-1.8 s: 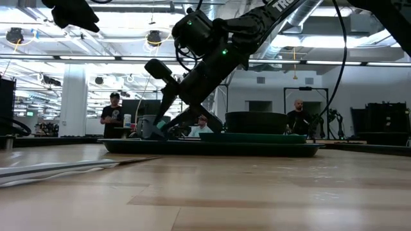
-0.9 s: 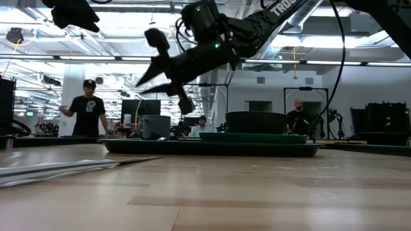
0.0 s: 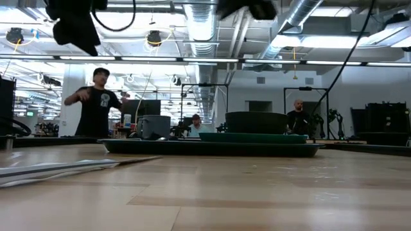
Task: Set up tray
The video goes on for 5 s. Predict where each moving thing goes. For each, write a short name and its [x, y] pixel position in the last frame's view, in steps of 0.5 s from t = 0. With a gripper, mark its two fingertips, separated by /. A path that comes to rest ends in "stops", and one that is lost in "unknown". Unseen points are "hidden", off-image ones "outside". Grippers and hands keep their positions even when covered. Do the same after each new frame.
light grey knife: [67, 169] [67, 169] [67, 169] [67, 169] [67, 169] [67, 169] [65, 162] [61, 151] [56, 140] [95, 85] [147, 92]
robot's left gripper: [98, 55]/[100, 45] [106, 73]/[116, 61] [84, 95]/[104, 82] [88, 107]/[112, 99] [74, 136]/[103, 131] [69, 151]/[102, 144] [59, 177]/[90, 176] [56, 187]/[68, 188] [58, 177]/[61, 178] [106, 83]/[107, 83] [161, 94]/[162, 94]
robot's right gripper: [218, 16]/[221, 20] outside [336, 3]/[333, 8] [350, 12]/[346, 16] [350, 13]/[347, 18] [353, 16]/[349, 20] [353, 16]/[349, 20] [353, 16]/[349, 20] [353, 16]/[349, 21] [355, 19]/[351, 23] [362, 22]/[358, 26]

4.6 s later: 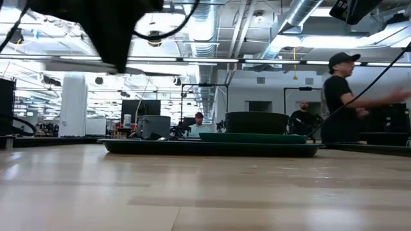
light grey knife: [108, 68] [157, 98] [175, 118] [173, 126] [171, 133] [173, 140] stops
robot's left gripper: [116, 75]/[117, 75] [165, 98]/[166, 98] [178, 118]/[179, 118] [174, 133]/[175, 133] [172, 133]/[173, 133] [169, 133]/[176, 133] [183, 122]/[190, 121] [205, 58]/[211, 55] [198, 28]/[204, 23] [191, 18]/[197, 13] [190, 12]/[196, 6]
robot's right gripper: [355, 19]/[351, 23] [364, 21]/[360, 25] [365, 9]/[362, 14] [362, 7]/[360, 11] [360, 8]/[357, 12] [360, 8]/[357, 12] outside outside outside outside [376, 9]/[368, 14]

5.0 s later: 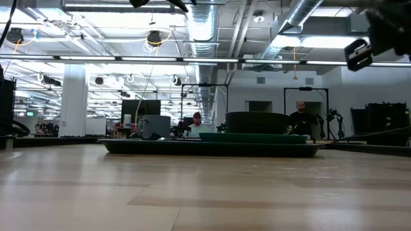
robot's left gripper: [190, 12]/[196, 6] [181, 2]/outside outside outside outside [91, 2]/outside [101, 38]/[96, 33] [107, 55]/[103, 51] stops
robot's right gripper: [376, 9]/[368, 14] [332, 49]/[329, 52] [330, 52]/[327, 56] stops

